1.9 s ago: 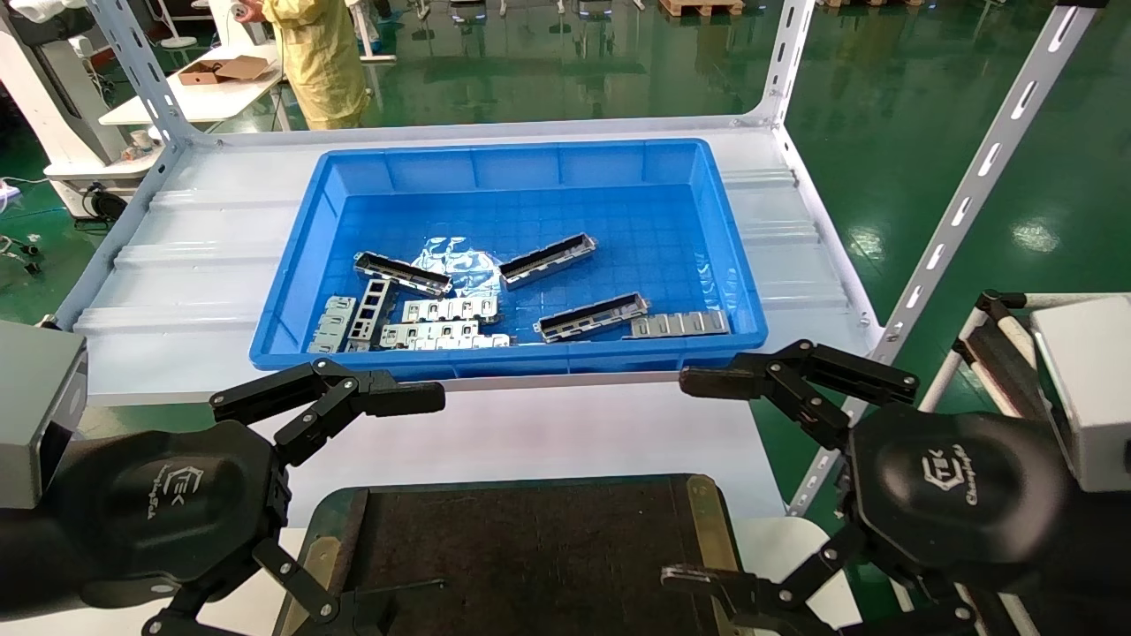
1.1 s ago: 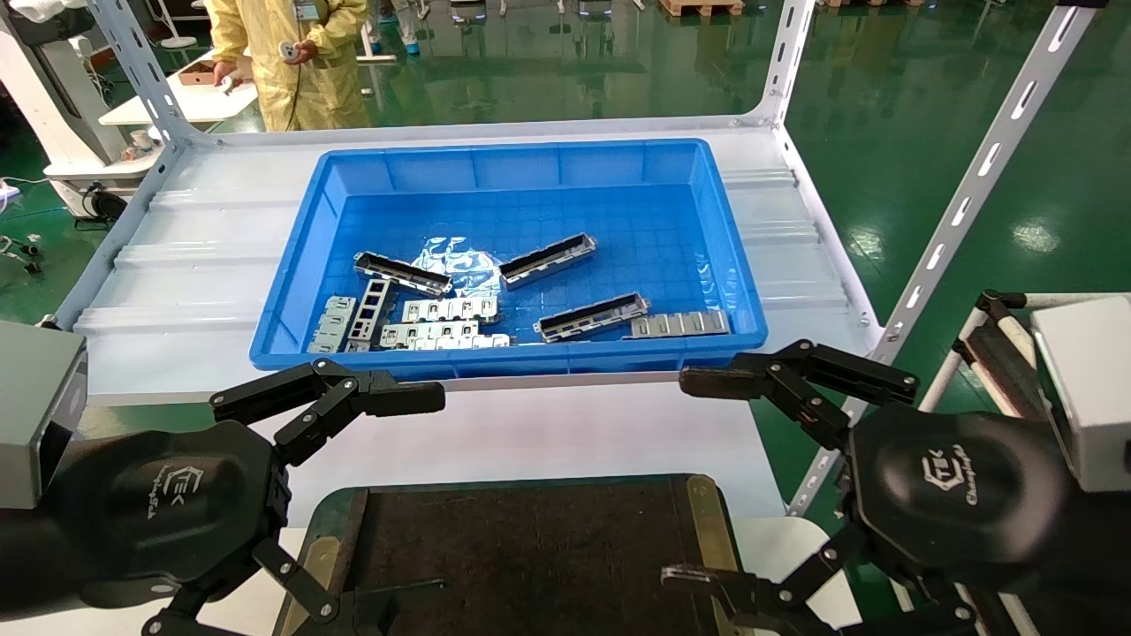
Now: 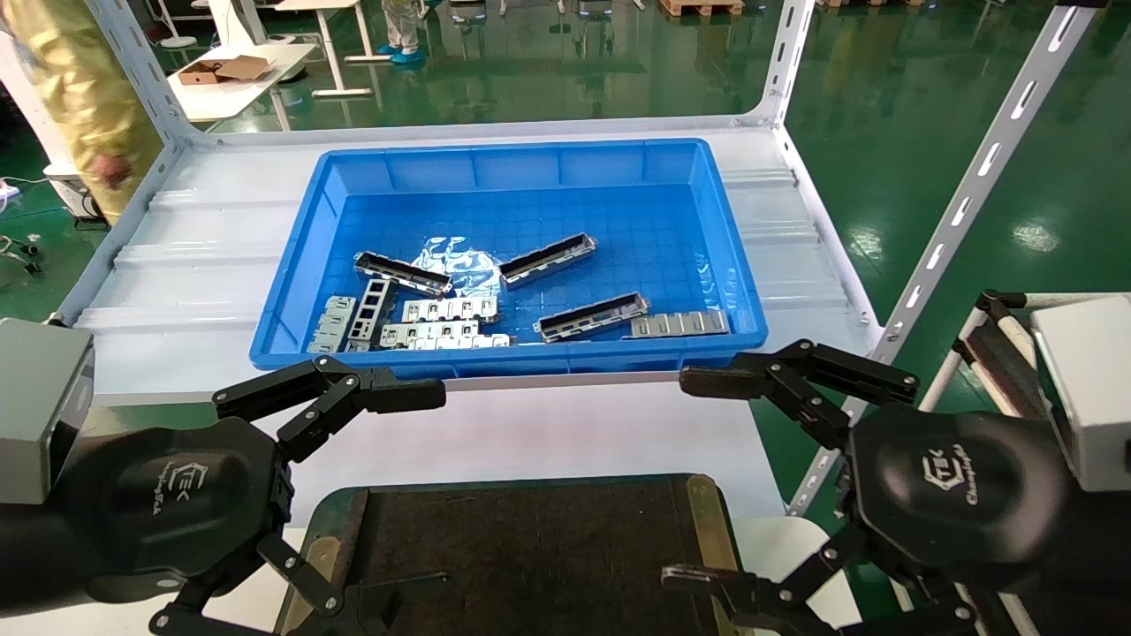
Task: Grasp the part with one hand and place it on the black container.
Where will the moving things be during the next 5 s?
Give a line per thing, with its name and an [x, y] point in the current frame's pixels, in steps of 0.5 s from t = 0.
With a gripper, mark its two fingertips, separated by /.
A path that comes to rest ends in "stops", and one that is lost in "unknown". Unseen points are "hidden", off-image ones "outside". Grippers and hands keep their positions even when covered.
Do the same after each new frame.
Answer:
long silver metal part: [548, 260] [548, 260] [548, 260] [548, 260] [548, 260] [548, 260] [548, 260] [548, 260] [550, 258] [556, 254] [581, 229]
robot's left gripper: [392, 557]/[396, 394] [438, 497]/[428, 361] [504, 376]/[474, 285] [531, 290]/[492, 225] [551, 247]/[507, 196] [547, 256]/[502, 210] [542, 266]/[497, 223] [541, 271]/[498, 233] [535, 269]/[507, 246] [536, 259]/[522, 248] [551, 209]/[539, 199]
robot's right gripper: [704, 563]/[711, 408] [704, 563]/[711, 408] [704, 563]/[711, 408] [704, 563]/[711, 408] [704, 563]/[711, 408] [704, 563]/[711, 408] [704, 563]/[711, 408] [699, 556]/[707, 412] [684, 526]/[691, 430] [676, 493]/[679, 457] [676, 478]/[677, 470]

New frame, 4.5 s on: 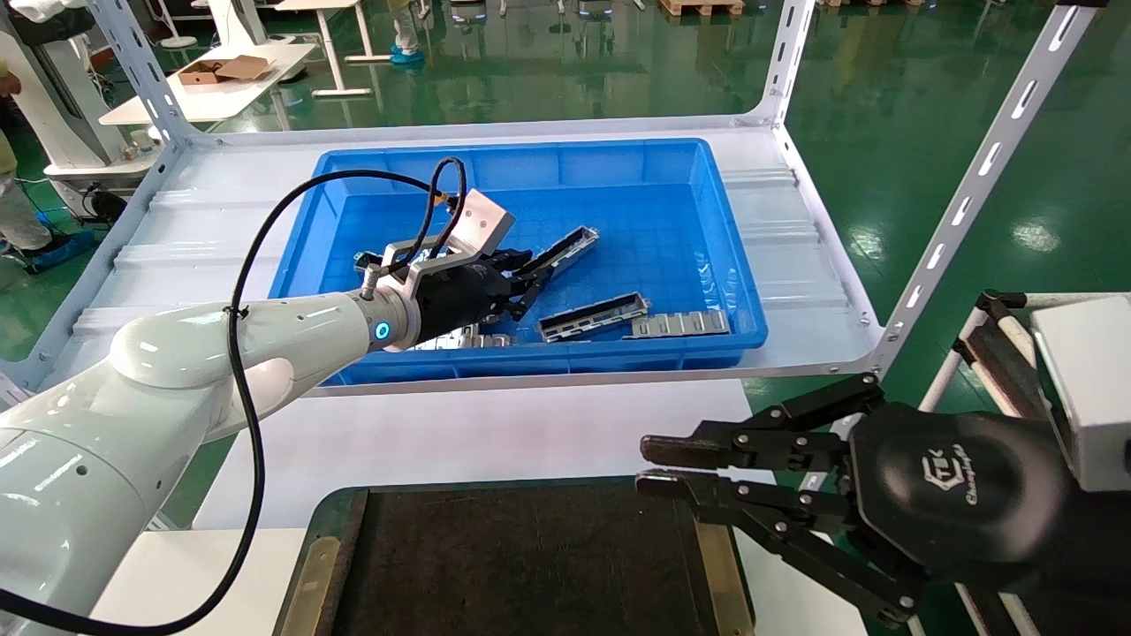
long silver metal part: [555, 256] [579, 230] [604, 205] [634, 248] [643, 414] [625, 563] [613, 598] [563, 570] [512, 542] [525, 541] [528, 542]
robot's left gripper: [535, 260]/[521, 249] [550, 213]/[538, 203] [561, 173]/[549, 160] [579, 228]/[570, 211] [585, 417]/[577, 396] [575, 583]/[565, 564] [568, 592]/[555, 582] [523, 560]/[509, 558] [502, 563]/[487, 564] [510, 573]/[495, 574] [516, 563]/[501, 564]

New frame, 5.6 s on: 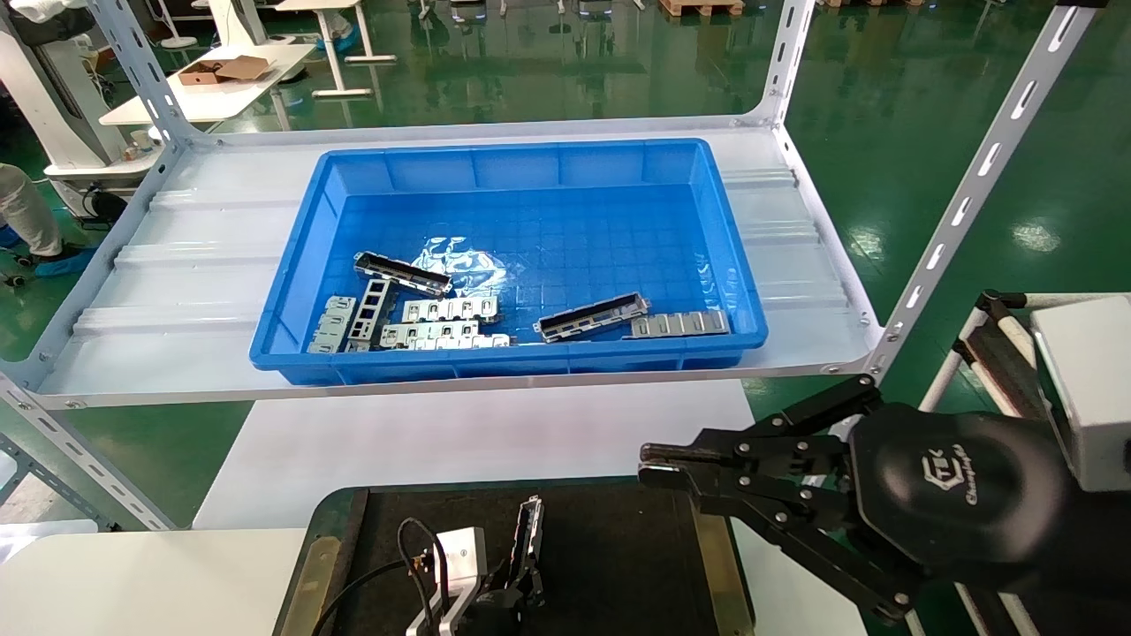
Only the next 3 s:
robot's left gripper: [513, 569]/[498, 571] [521, 558]/[500, 561] [537, 529]/[496, 527] [560, 545]/[508, 519] [538, 590]/[496, 525] [490, 634]/[463, 540] outside/[440, 537]
robot's right gripper: [676, 478]/[677, 470] [676, 488]/[678, 461] [682, 521]/[688, 434] [697, 553]/[704, 414] [704, 563]/[711, 408] stops

